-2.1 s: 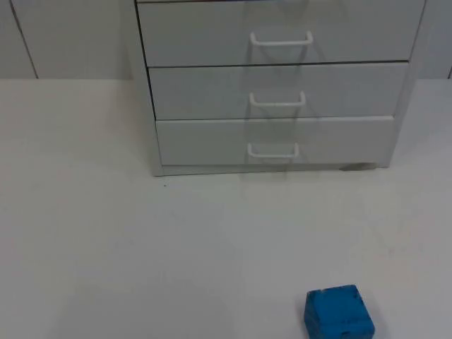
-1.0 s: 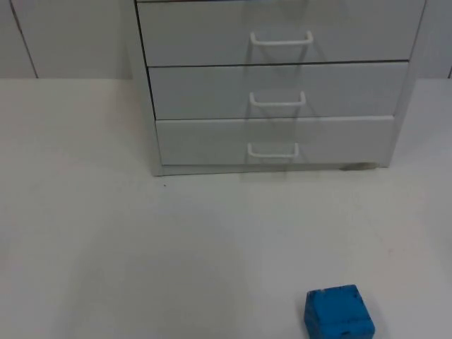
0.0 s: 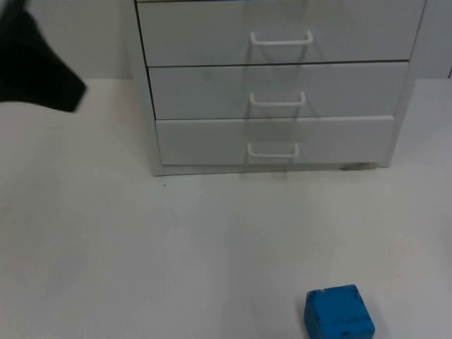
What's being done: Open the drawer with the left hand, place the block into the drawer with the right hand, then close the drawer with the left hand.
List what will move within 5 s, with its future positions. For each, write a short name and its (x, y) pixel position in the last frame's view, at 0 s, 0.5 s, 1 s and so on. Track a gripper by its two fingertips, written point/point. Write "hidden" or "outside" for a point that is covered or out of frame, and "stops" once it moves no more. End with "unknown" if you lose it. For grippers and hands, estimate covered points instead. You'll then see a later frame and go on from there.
white drawer with handle: (274, 141) (274, 141) (274, 141) (274, 141) (274, 141) (275, 145) (277, 164) (280, 183) (283, 188) stops
robot's left gripper: (25, 67)/(73, 96) (184, 138)/(196, 198) (252, 151)/(258, 200) (273, 155)/(271, 199) (273, 154)/(269, 196) (276, 166)/(274, 190) (275, 187)/(275, 191) (281, 249)/(281, 253) (287, 262)/(287, 267) (296, 235)/(294, 287) (297, 199)/(307, 255)

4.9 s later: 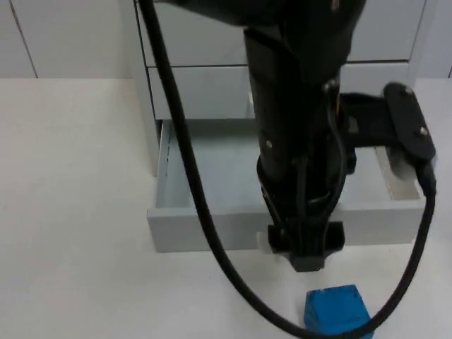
blue block: (338, 316) (338, 316) (338, 316) (338, 316) (338, 316) (338, 316) (338, 316) (338, 316) (331, 278) (380, 156) (345, 161)
robot's left gripper: (301, 204)/(307, 261) (223, 176)/(253, 212) (79, 160)/(127, 180) outside outside outside stops
robot's right gripper: outside outside outside outside outside outside (351, 311)/(432, 288) (302, 335)/(372, 312) (309, 274)/(351, 261) (363, 149)/(404, 141) (325, 158)/(359, 151)

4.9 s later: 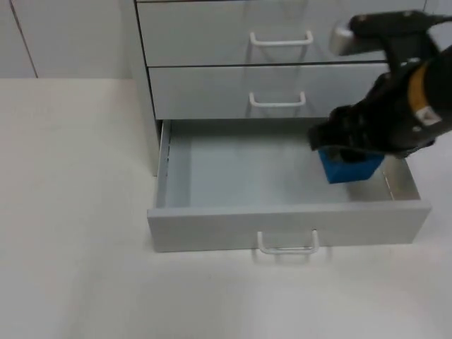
blue block: (350, 156) (323, 180) stops
robot's left gripper: outside outside outside outside outside outside outside outside outside (120, 107)/(120, 107) (220, 216)/(220, 216)
robot's right gripper: (336, 150)/(372, 144) (306, 177)/(337, 168) (306, 105)/(359, 103) (417, 130)/outside outside outside outside stops

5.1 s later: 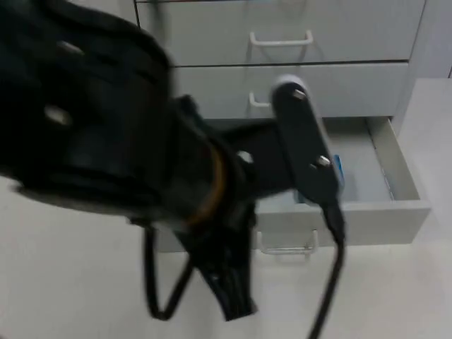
white drawer with handle: (285, 186) (285, 186) (285, 186) (283, 181) (277, 156) (274, 141) stops
blue block: (321, 179) (321, 179) (321, 179) (319, 171) (311, 138) hidden hidden hidden hidden hidden hidden
robot's left gripper: (240, 221)/(240, 221) (263, 247)/(263, 247) (279, 245)/(279, 245) (296, 232)/(296, 232) (261, 163)/(261, 163) (262, 147)/(262, 147) (256, 148)/(256, 148) (262, 201)/(262, 201) (206, 214)/(206, 214) outside outside

